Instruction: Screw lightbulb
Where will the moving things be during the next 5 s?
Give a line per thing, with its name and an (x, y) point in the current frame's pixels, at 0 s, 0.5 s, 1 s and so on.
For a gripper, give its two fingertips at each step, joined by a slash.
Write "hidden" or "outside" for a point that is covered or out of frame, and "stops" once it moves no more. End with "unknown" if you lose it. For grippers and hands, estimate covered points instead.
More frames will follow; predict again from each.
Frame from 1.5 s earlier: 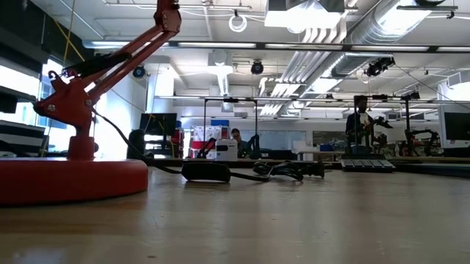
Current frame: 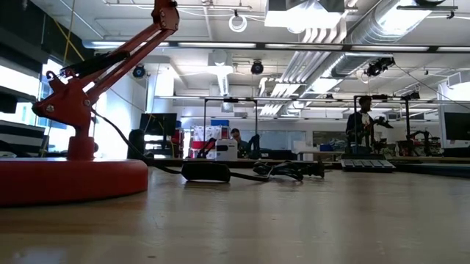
red desk lamp: (81, 131) (82, 130) (82, 130) (82, 129) (71, 125) (60, 121) (68, 115) (88, 130) stops

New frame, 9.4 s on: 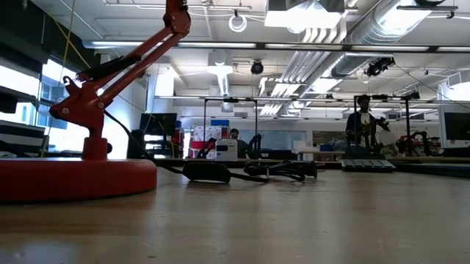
red desk lamp: (94, 130) (94, 130) (94, 130) (65, 114) (28, 98) (151, 133) (254, 161) (258, 161) stops

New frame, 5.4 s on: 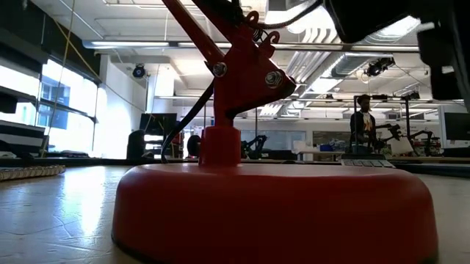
red desk lamp: (258, 161) (192, 147) (126, 133) (108, 114) (88, 125) (75, 137) (72, 139) (68, 140) (66, 134) (56, 128) (46, 123)
right gripper: outside outside (153, 188)/(162, 191) (153, 86)/(157, 90) (106, 97)/(111, 102) (97, 150)/(103, 154) (131, 163)/(137, 166) (165, 176)/(170, 178) (190, 169)/(196, 171) (218, 111)/(223, 113) (237, 49)/(242, 50)

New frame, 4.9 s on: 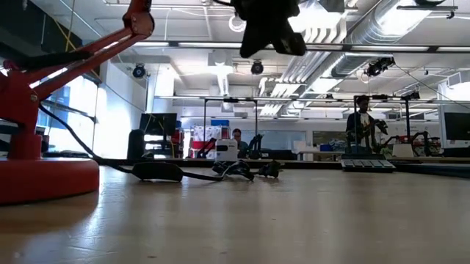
right gripper: (241, 55)/(246, 56) (241, 29)/(245, 31) (257, 18)/(261, 21) outside outside outside outside outside outside outside outside

